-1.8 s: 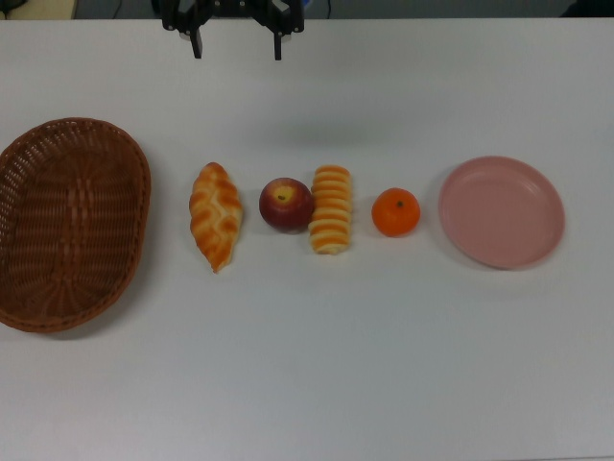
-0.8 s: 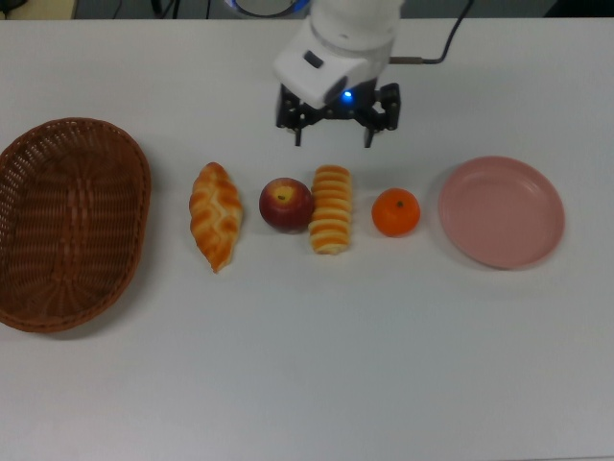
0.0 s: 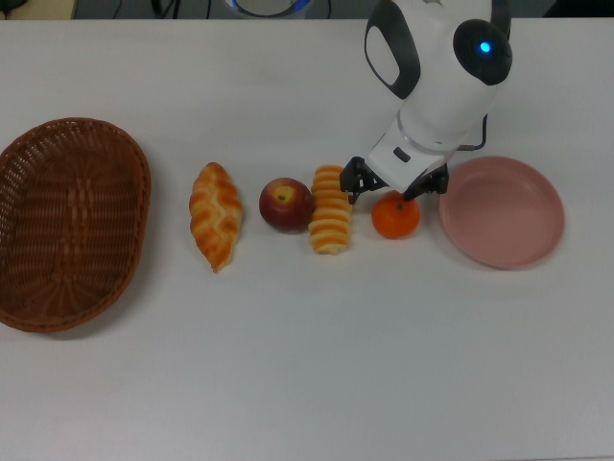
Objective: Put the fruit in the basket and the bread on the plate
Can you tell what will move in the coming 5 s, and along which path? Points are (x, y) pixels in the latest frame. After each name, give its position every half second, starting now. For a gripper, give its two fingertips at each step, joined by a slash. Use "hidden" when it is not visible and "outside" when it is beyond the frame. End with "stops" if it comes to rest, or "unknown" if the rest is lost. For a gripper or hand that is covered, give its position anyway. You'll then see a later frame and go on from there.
orange: (395, 215) (395, 215) (397, 213) (397, 218) (394, 228) (394, 229) (394, 229) (380, 235) (223, 211) (97, 212) (87, 219)
gripper: (353, 199)/(405, 201) (355, 198)/(409, 199) (364, 197)/(416, 197) (373, 200)/(412, 199) (381, 203)/(397, 202) (371, 205)/(414, 203) (368, 222)/(419, 218) (357, 233)/(401, 231) (240, 198)/(295, 208) (48, 194)/(97, 208) (61, 207)/(117, 221)

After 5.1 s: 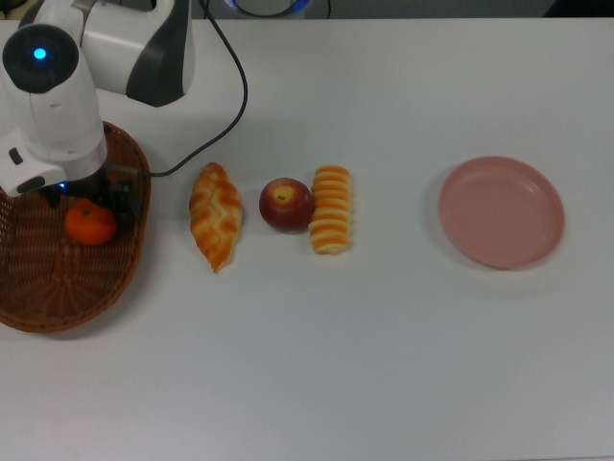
pointed braided bread: (216, 215) (216, 215) (216, 215) (216, 215) (213, 217) (310, 198) (407, 186) (471, 196) (510, 197) stops
gripper: (58, 204)/(117, 218) (147, 180)/(209, 187) (201, 201)/(257, 201) (199, 203)/(245, 203) (210, 204)/(228, 204) (243, 193)/(250, 193) (434, 150)/(439, 149) (459, 186)/(467, 185) (435, 188)/(470, 181) (309, 185)/(365, 182) (258, 193)/(313, 190)

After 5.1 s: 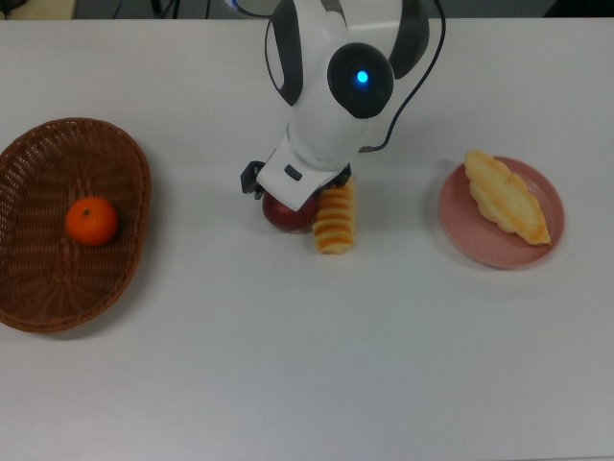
red apple: (290, 204) (276, 206) (259, 210) (118, 219) (88, 257) (96, 264) stops
striped bread roll: (334, 209) (334, 209) (334, 209) (334, 209) (334, 209) (334, 209) (334, 209) (334, 209) (335, 207) (358, 203) (438, 189)
gripper: (259, 195)/(313, 191) (252, 196)/(297, 191) (235, 198)/(282, 196) (98, 195)/(153, 202) (57, 226)/(112, 236) (127, 215)/(190, 219) (285, 210)/(343, 207) (316, 202)/(362, 196) (324, 199)/(351, 196) (353, 195)/(362, 193) (434, 179)/(446, 177)

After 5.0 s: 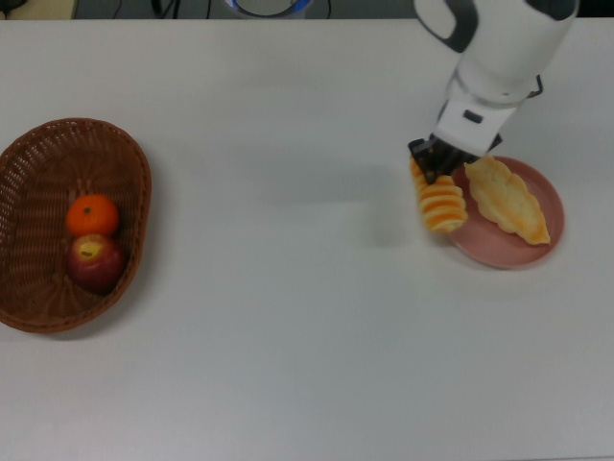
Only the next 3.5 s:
striped bread roll: (436, 188) (455, 197) stops
gripper: (429, 179)/(441, 176) (450, 183)/(478, 176) (409, 175)/(464, 168) (266, 96)/(333, 109) (218, 56)/(287, 67) (233, 58)/(301, 66) (199, 39)/(268, 42) (176, 28)/(248, 35)

